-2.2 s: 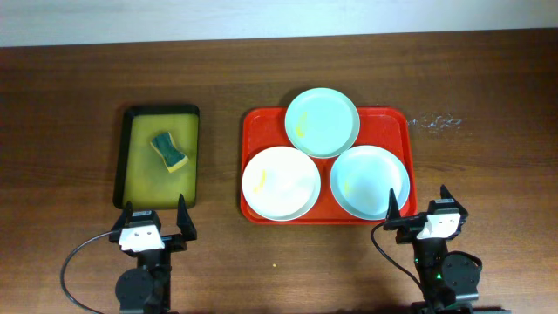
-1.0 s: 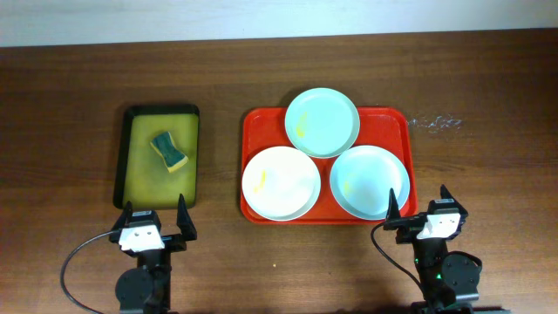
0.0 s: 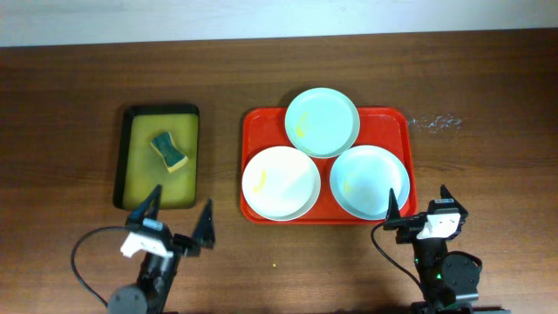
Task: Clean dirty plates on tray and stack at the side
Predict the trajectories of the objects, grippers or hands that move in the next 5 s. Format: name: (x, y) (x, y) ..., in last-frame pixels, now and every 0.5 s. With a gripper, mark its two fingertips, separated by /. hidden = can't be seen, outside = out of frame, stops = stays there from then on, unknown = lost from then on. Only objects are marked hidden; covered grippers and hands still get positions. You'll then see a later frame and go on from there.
green and yellow sponge: (169, 152) (169, 152) (169, 152) (170, 152) (157, 139) (151, 130) (226, 166) (277, 187) (280, 181) stops
robot's left gripper: (159, 187)/(206, 197) (152, 139)/(205, 157) (135, 151)/(171, 128) (151, 156)/(173, 141) (160, 146)/(160, 146) (157, 150)/(157, 150) (257, 174)/(257, 174) (280, 179)/(293, 179) (212, 156)/(254, 147) (185, 167)/(230, 157) (185, 167)/(230, 157)
robot's right gripper: (391, 189)/(442, 183) (391, 189)/(441, 183) (391, 189)/(441, 183) (391, 189)/(441, 183) (391, 189)/(441, 183) (391, 189)/(441, 183) (391, 189)/(441, 183) (391, 189)/(441, 183) (391, 189)/(441, 183) (357, 235)/(405, 191) (327, 167)/(360, 161)

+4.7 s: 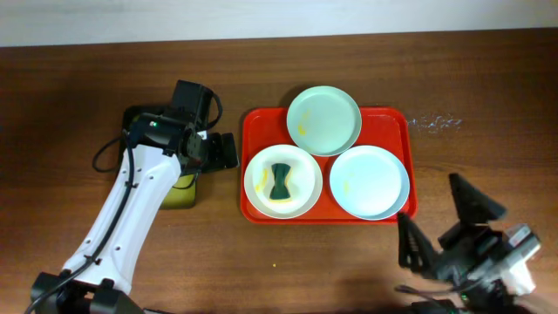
robot's left gripper: (185, 167)/(230, 157) (185, 167)/(230, 157) (186, 167)/(231, 156) (187, 167)/(231, 156) (191, 167)/(232, 157) (229, 172)/(251, 169) (271, 176)/(287, 175) (259, 182)/(260, 182) (281, 171)/(281, 171) (272, 177)/(272, 177) (278, 171)/(278, 171)
robot's right gripper: (367, 208)/(422, 171) (320, 181)/(335, 182) (317, 180)/(330, 181) (316, 199)/(327, 199) (314, 182)/(326, 181) (319, 181)/(320, 181) stops

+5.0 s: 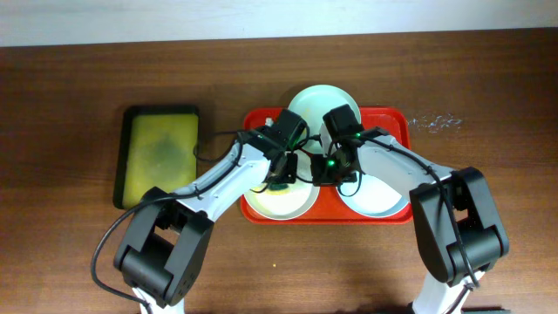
green and yellow sponge: (278, 174) (284, 182) (284, 185) (276, 185) (267, 184) (239, 181) (182, 176) (159, 174) stops
white plate: (282, 182) (281, 182) (281, 182) (280, 182) (279, 182) (281, 181) (286, 178) (321, 165) (377, 144) (433, 124) (447, 125)
robot's left gripper: (278, 171)/(278, 171) (285, 182)/(285, 182) (293, 171)/(293, 171) (251, 163)/(251, 163) (276, 184)/(276, 184) (236, 164)/(236, 164) (168, 166)/(168, 166) (153, 169)/(153, 169) stops
robot's right gripper: (319, 181)/(319, 181) (319, 181)/(319, 181) (319, 181)/(319, 181) (318, 180)/(318, 180) (317, 181)/(317, 181) (317, 181)/(317, 181) (318, 182)/(318, 182) (307, 138)/(307, 138) (291, 121)/(291, 121) (438, 108)/(438, 108) (495, 137)/(513, 156)

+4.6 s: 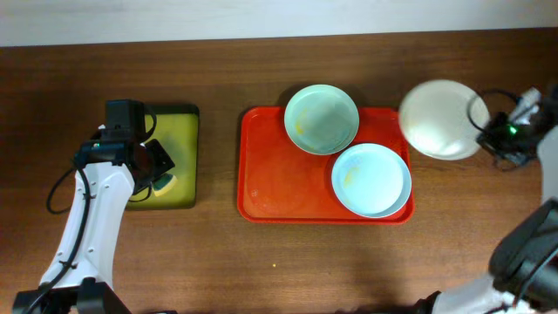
green and yellow sponge: (160, 176) (160, 176) (160, 175) (160, 174) (161, 168) (163, 160) (174, 155) (177, 154) (190, 153) (227, 165) (245, 171)
white plate: (444, 120) (447, 126) (451, 133) (453, 139) stops
pale green plate: (322, 120) (322, 120) (322, 120) (319, 120) (304, 136) (289, 158) (281, 167) stops
robot's left gripper: (153, 171)/(153, 171) (154, 170)/(154, 170) (155, 170)/(155, 170) (155, 170)/(155, 170) (155, 170)/(155, 170) (155, 169)/(155, 169) (172, 150)/(172, 150) (167, 152)/(167, 152) (201, 144)/(201, 144) (244, 164)/(244, 164) (249, 166)/(249, 166)
robot's right gripper: (486, 128)/(486, 128) (492, 119)/(515, 139) (332, 110)/(373, 115) (349, 117)/(365, 119) (322, 159)/(323, 159) (322, 160)/(322, 160) (320, 164)/(320, 164) stops

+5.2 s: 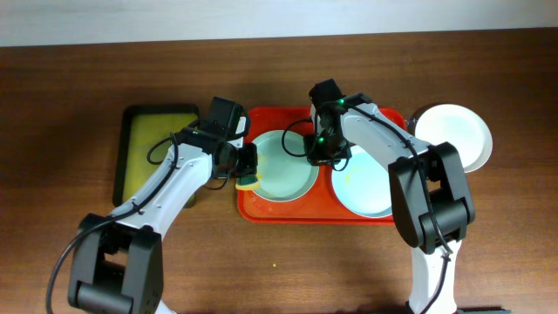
green and yellow sponge: (247, 172) (252, 175) (258, 179) (267, 176) (278, 171) (280, 169) (263, 172) (266, 178) (218, 168) (169, 167) (168, 167)
pale green plate: (281, 166) (284, 163) (288, 161) (285, 165) (280, 171) (279, 172) (279, 169) (279, 168) (277, 167) (273, 164) (316, 113)
robot's left gripper: (249, 166)/(249, 166) (251, 172)/(251, 172) (258, 173)/(258, 173) (264, 155)/(264, 155) (281, 167)/(281, 167) (288, 162)/(288, 162) (245, 160)/(245, 160) (262, 176)/(262, 176) (232, 148)/(232, 148) (161, 160)/(161, 160) (161, 160)/(161, 160)
robot's right gripper: (316, 164)/(321, 163) (324, 162)/(329, 161) (324, 162)/(328, 161) (317, 166)/(317, 166) (317, 168)/(317, 168) (317, 167)/(317, 167) (317, 167)/(317, 167) (317, 167)/(317, 167) (316, 167)/(316, 167) (322, 140)/(322, 140) (306, 100)/(306, 100)

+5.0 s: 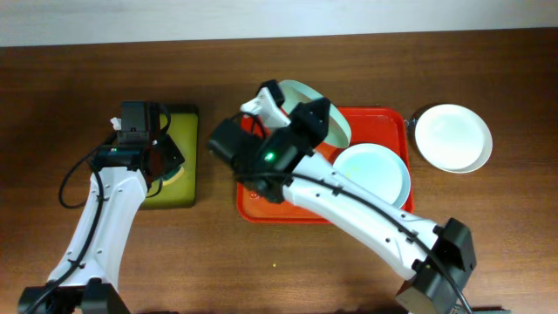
green and yellow sponge: (168, 167) (168, 168) (168, 168) (168, 168) (168, 168) (168, 168) (168, 168) (168, 168) (170, 168) (178, 159) (170, 155)
pale green plate: (314, 113) (352, 107) (396, 109) (451, 126) (454, 133) (454, 138) stops
light blue plate: (371, 181) (371, 181) (371, 181) (371, 181) (371, 181) (370, 181) (370, 181) (367, 180) (347, 176) (320, 172) (316, 171)
robot's left gripper: (161, 160)/(161, 160) (161, 161)/(161, 161) (161, 162)/(161, 162) (161, 161)/(161, 161) (161, 161)/(161, 161) (161, 161)/(161, 161) (161, 161)/(161, 161) (161, 161)/(161, 161) (163, 160)/(163, 160) (181, 156)/(181, 156) (160, 149)/(160, 149)
robot's right gripper: (310, 101)/(310, 101) (334, 112)/(334, 112) (468, 102)/(468, 102) (504, 132)/(507, 134) (430, 118)/(471, 143) (388, 177)/(415, 183) (390, 197)/(414, 208) (396, 196)/(407, 202) (388, 180)/(397, 184) (359, 178)/(359, 178) (356, 177)/(357, 177)

